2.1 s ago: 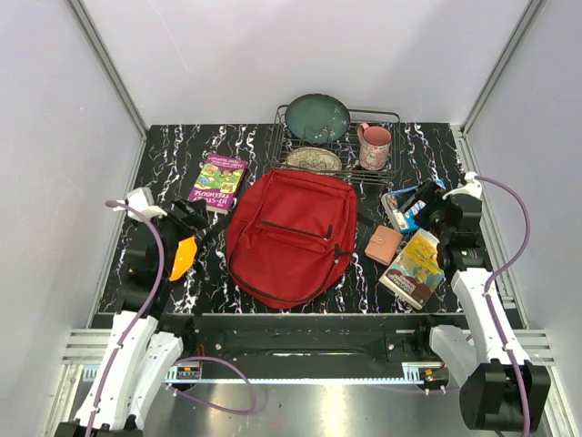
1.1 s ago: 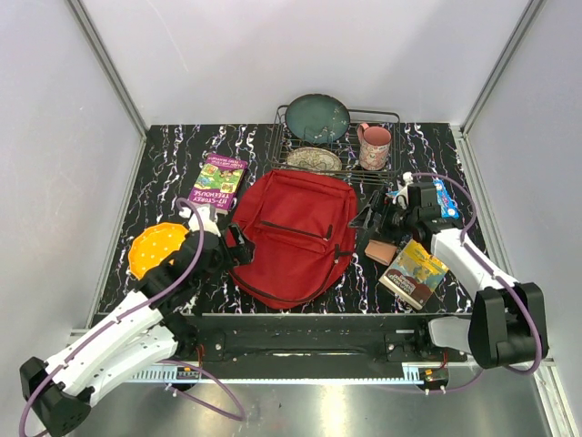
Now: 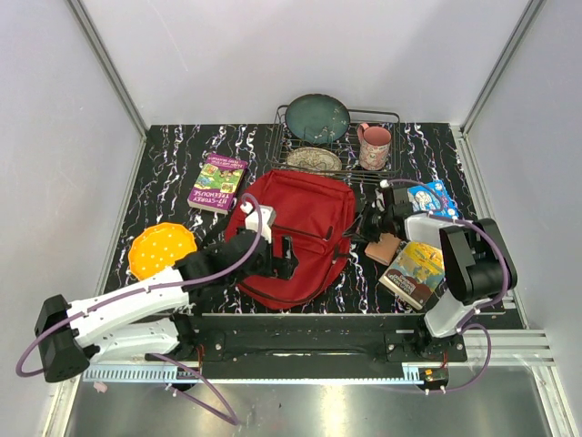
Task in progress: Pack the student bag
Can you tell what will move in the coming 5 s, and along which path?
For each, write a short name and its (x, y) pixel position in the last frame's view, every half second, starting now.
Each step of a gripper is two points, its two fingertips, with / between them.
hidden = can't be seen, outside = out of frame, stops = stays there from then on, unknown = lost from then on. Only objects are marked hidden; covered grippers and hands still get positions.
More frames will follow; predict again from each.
left gripper: (289, 278)/(296, 260) (306, 275)/(312, 259) (323, 271)/(329, 255) (340, 267)/(345, 252) (346, 267)/(350, 258) (345, 263)/(348, 260) (338, 267)/(341, 263) (311, 281)/(313, 277) (298, 289)/(300, 285) (301, 291)/(303, 287) (304, 290)/(306, 286)
right gripper: (344, 234)/(353, 241) (346, 236)/(350, 240) (348, 236)/(352, 240) (349, 236)/(354, 240) (355, 235)/(358, 239) (355, 235)/(358, 240) (353, 236)/(357, 240) (350, 235)/(354, 239) (350, 232)/(357, 238) (345, 238)/(364, 254) (326, 270)/(345, 286)

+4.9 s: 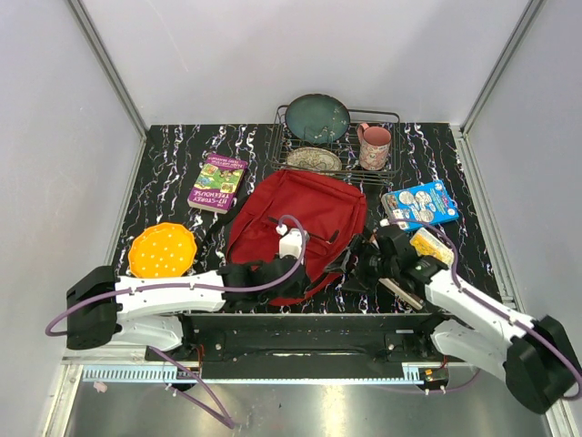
red backpack: (295, 234) (296, 233) (303, 231) (301, 233) (300, 235) (302, 236) (307, 238) (312, 239) (304, 242) stops
left gripper: (305, 290)/(306, 286) (303, 290)/(305, 287) (274, 292)/(276, 289) (279, 290)/(280, 287) (281, 290)/(283, 287) (286, 291)/(287, 289) (280, 291)/(282, 288) (274, 290)/(276, 288) (265, 294)/(267, 291) (279, 297)/(281, 294) (284, 296)/(286, 293)
right gripper: (326, 269)/(346, 287) (327, 272)/(338, 279) (336, 265)/(342, 270) (330, 260)/(355, 276) (335, 260)/(361, 280) (319, 277)/(341, 298) (329, 275)/(343, 289) (340, 274)/(346, 279) (333, 265)/(350, 279) (324, 273)/(343, 288) (311, 277)/(330, 299)

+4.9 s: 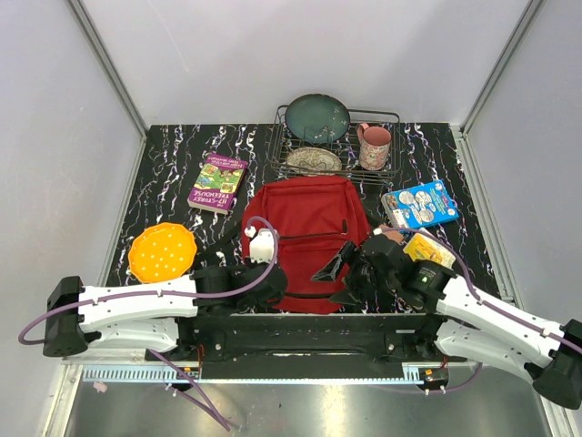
red backpack: (305, 243) (305, 243) (305, 243) (312, 244) (318, 246) (319, 248) (318, 250) (313, 254) (307, 257) stops
left gripper: (284, 296)/(286, 293) (285, 294)/(287, 291) (286, 291)/(287, 289) (281, 287)/(283, 284) (266, 276)/(268, 273) (263, 266)/(265, 263) (263, 257)/(265, 254) (255, 260)/(265, 242) (268, 287)/(284, 267) (282, 299)/(294, 274) (293, 297)/(302, 270)
right gripper: (312, 278)/(331, 299) (307, 276)/(324, 301) (306, 280)/(312, 298) (317, 284)/(322, 289) (328, 280)/(332, 285) (325, 277)/(329, 281) (318, 273)/(323, 278) (301, 261)/(306, 265) (290, 252)/(294, 256) (296, 245)/(301, 249) (299, 241)/(303, 246)

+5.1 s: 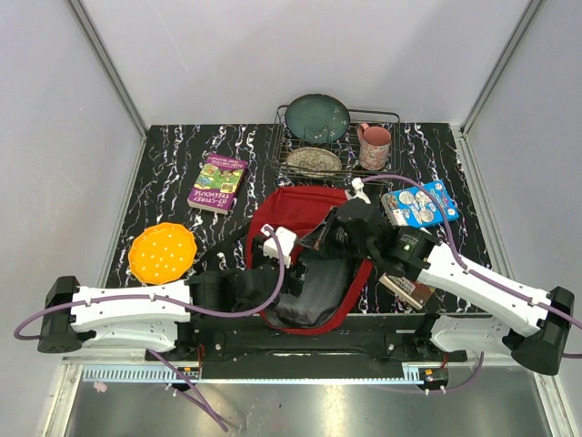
left gripper: (296, 295)/(305, 268) (282, 288)/(286, 266) (277, 286)/(279, 264) (278, 290)/(285, 265) (283, 295)/(286, 261) (299, 301)/(273, 239) (302, 280)/(278, 240) (289, 260)/(279, 246) (288, 260)/(283, 251) (287, 261)/(287, 255) (294, 262)/(294, 256)
right gripper: (299, 240)/(304, 245) (300, 241)/(305, 246) (313, 246)/(338, 265) (320, 249)/(334, 260) (325, 250)/(330, 255) (320, 244)/(326, 250) (325, 244)/(334, 254) (343, 245)/(365, 266) (355, 236)/(373, 253) (368, 228)/(381, 240) (345, 215)/(362, 224)

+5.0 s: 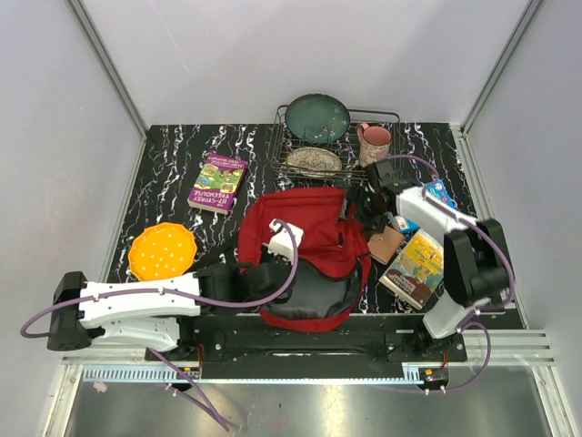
red backpack: (305, 257) (289, 249) stops
yellow paperback book: (415, 269) (415, 269) (415, 269) (415, 269) (410, 264) (410, 264) (409, 260) (408, 255) (402, 240) (375, 201) (354, 194)
tan leather wallet: (384, 244) (384, 244) (384, 244) (384, 244) (382, 242) (382, 242) hidden hidden hidden (373, 238) (373, 238)
left gripper: (295, 262)/(295, 256) (290, 254)/(290, 245) (287, 264)/(289, 244) (294, 273)/(303, 248) (347, 268)/(359, 245) (386, 274)/(398, 248) (388, 278)/(398, 253) (389, 281)/(396, 260) (378, 271)/(385, 257) (351, 244)/(359, 234) (333, 241)/(339, 232)
right gripper: (343, 214)/(360, 223) (345, 201)/(361, 215) (420, 231)/(435, 249) (417, 246)/(433, 269) (409, 245)/(425, 271) (422, 248)/(434, 271) (419, 246)/(432, 269) (416, 245)/(429, 268) (421, 230)/(437, 253) (411, 206)/(432, 231) (375, 206)/(395, 229)

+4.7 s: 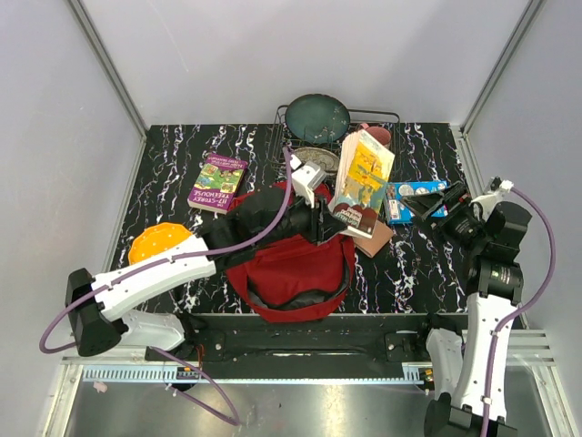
yellow paperback book: (362, 184) (350, 198) (342, 199) (336, 197) (333, 197) (329, 207) (326, 210) (323, 214) (320, 218) stops
left gripper: (340, 233)/(346, 224) (329, 245)/(335, 236) (328, 246)/(334, 237) (328, 244)/(333, 235) (321, 241)/(327, 230) (307, 233)/(316, 217) (316, 219)/(323, 209) (318, 215)/(323, 208) (315, 217)/(320, 211) stops
right gripper: (402, 199)/(425, 227) (362, 209)/(380, 231) (350, 206)/(366, 226) (344, 203)/(357, 220) (344, 204)/(352, 215) (342, 210)/(348, 217) (339, 211)/(345, 218) (336, 213)/(345, 221) (332, 216)/(346, 226) (324, 223)/(339, 231) (318, 227)/(330, 232)

